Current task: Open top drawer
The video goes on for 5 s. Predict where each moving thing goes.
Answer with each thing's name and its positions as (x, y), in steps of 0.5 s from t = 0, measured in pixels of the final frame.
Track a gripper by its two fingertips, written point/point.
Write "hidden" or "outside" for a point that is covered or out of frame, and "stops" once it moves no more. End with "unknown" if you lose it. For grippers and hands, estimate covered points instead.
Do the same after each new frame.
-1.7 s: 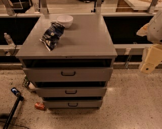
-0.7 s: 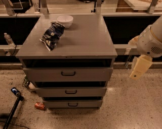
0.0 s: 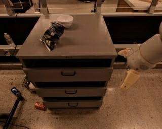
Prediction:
robot gripper: (118, 53)/(121, 90) (113, 56)/(114, 92) (108, 59)/(108, 93) (104, 61)/(103, 95) (100, 64)/(99, 96) (99, 66)/(100, 98) (97, 67)/(98, 98) (93, 66)/(95, 96) (90, 65)/(92, 93) (87, 64)/(89, 89) (86, 66)/(86, 83)

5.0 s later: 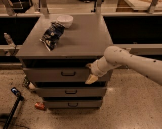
grey top drawer: (68, 71) (68, 72) (68, 74) (68, 75) (68, 75) (68, 75) (68, 75) (68, 75) (68, 75) (68, 76) (67, 77)
robot gripper: (86, 66)/(86, 83) (86, 69)/(86, 82) (87, 72)/(87, 80) (87, 74)/(88, 79) (89, 74)/(90, 82) (91, 73)/(92, 87) (92, 71)/(94, 92) (92, 70)/(95, 95) (91, 70)/(94, 95) (89, 71)/(92, 94) (88, 75)/(90, 91)

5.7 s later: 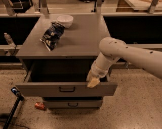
robot gripper: (87, 81)/(88, 87) (88, 82)/(90, 89) (88, 74)/(91, 86) (88, 69)/(92, 82) (88, 73)/(89, 75) (87, 75)/(88, 76) (86, 77)/(87, 79) (85, 78)/(86, 80) (82, 79)/(83, 81) (82, 80)/(83, 82) (82, 83)/(83, 85)

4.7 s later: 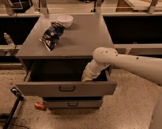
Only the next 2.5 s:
grey top drawer: (67, 79) (67, 81) (66, 84) stops
robot gripper: (82, 80)/(83, 82) (83, 85)/(84, 87) (84, 91)/(85, 93) (84, 91)/(85, 93) (84, 88)/(85, 90) (87, 79)/(88, 81)

